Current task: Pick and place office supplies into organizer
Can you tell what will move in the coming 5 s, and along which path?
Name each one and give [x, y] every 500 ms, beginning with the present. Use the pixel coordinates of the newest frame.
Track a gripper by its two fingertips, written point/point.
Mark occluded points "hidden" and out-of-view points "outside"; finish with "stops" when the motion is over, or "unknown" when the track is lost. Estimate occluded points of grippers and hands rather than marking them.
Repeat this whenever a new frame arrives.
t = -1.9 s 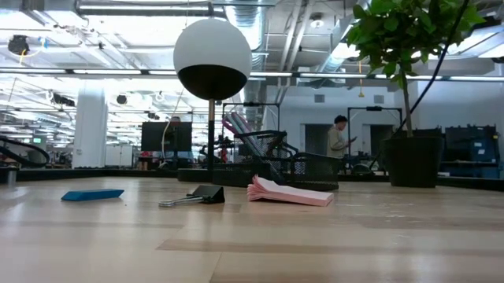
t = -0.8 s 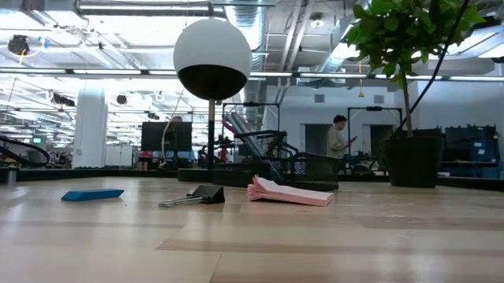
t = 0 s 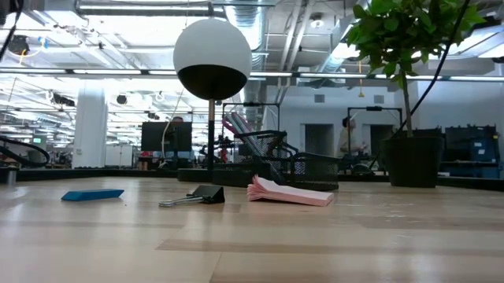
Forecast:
robot's left gripper: outside outside outside outside outside outside outside outside outside outside [138, 130]/[145, 129]

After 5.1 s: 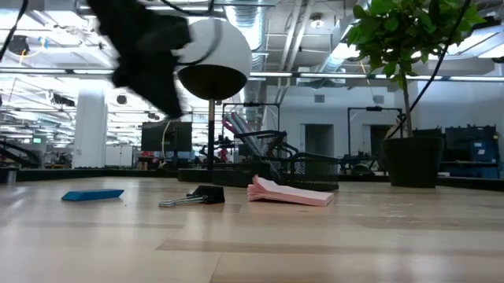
robot's left gripper: [172, 118]/[180, 116] [235, 96]/[242, 93] [251, 131]/[259, 130] [243, 132]/[252, 132] [238, 144]/[247, 144] [237, 139]/[246, 141] [245, 136]/[254, 139] [248, 137]/[257, 141] [247, 142]/[260, 143] [247, 87]/[260, 80] [153, 17]/outside
robot's right gripper: outside outside outside outside outside outside outside outside outside outside [300, 92]/[311, 94]

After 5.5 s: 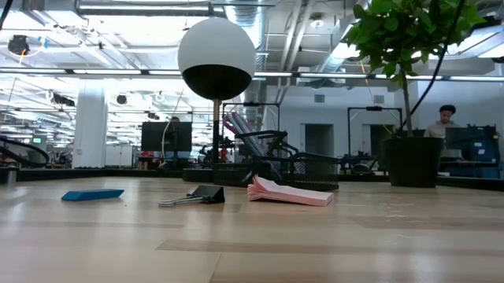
black binder clip: [198, 196] [198, 196] [198, 196] [198, 196] [198, 196] [198, 196] [198, 196] [200, 196] [208, 195] [218, 195] [224, 194]
robot's left gripper: outside outside outside [107, 3]/outside [105, 4]/outside [98, 10]/outside stops
robot's right gripper: outside [245, 89]/[243, 91] [263, 124]/[264, 125] [239, 119]/[231, 122] [228, 161]/[202, 154] [209, 176]/[187, 170] [200, 175]/[180, 170] [195, 183]/[178, 176] [207, 210]/[189, 200] [230, 185]/[222, 184] [233, 196]/[225, 193]

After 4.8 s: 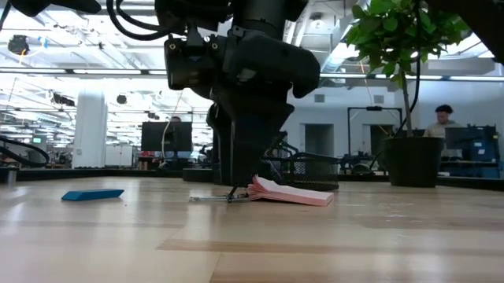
black binder clip: [224, 195] [224, 194] [221, 194] [216, 186] [218, 157] [231, 134] [235, 143] [239, 154] [239, 167] [239, 175] [239, 175]
robot's left gripper: [99, 9]/outside [99, 9]/outside [99, 9]/outside [99, 9]/outside [99, 9]/outside [99, 9]/outside [98, 9]/outside [98, 9]/outside [98, 9]/outside [98, 9]/outside [96, 24]/outside
robot's right gripper: [235, 191]/[225, 189] [246, 205]/[240, 198] [233, 203]/[228, 197] [229, 200]/[227, 197] [219, 151]/[224, 147] [236, 138]/[244, 134] [237, 141]/[246, 137] [241, 157]/[251, 152] [232, 157]/[247, 150] [220, 154]/[235, 148] [216, 148]/[229, 139]

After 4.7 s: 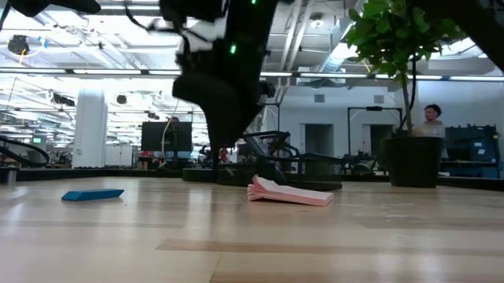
blue eraser: [93, 194] [93, 194] [93, 194] [93, 194] [93, 194] [93, 194] [93, 194] [91, 194] [130, 170] [200, 129] [212, 140]
robot's left gripper: [98, 9]/outside [93, 49]/[90, 24] [120, 137]/[123, 124] [103, 170]/[119, 175] [95, 182]/[113, 184] [92, 186]/[111, 187] [91, 205]/[110, 211] [86, 208]/[99, 209] [96, 192]/[101, 192] [192, 127]/[196, 127] [240, 123]/[243, 123]
robot's right gripper: [216, 154]/[230, 147] [240, 98]/[251, 91] outside outside outside outside outside outside outside outside outside

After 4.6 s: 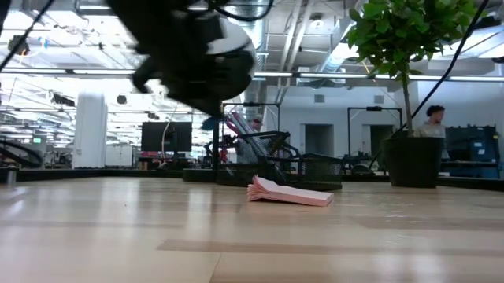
blue eraser: [213, 121] [212, 145] [211, 169] [210, 184] [210, 184] [210, 184] [210, 184] [210, 184] [221, 182] stops
robot's left gripper: [214, 116]/[217, 116] [240, 123]/[242, 123] [234, 142]/[235, 142] [206, 154]/[209, 159] [212, 141]/[215, 142] [205, 154]/[207, 153] [210, 172]/[212, 172] [205, 176]/[210, 178] [212, 197]/[220, 198] [213, 199]/[216, 200] [217, 196]/[217, 196]

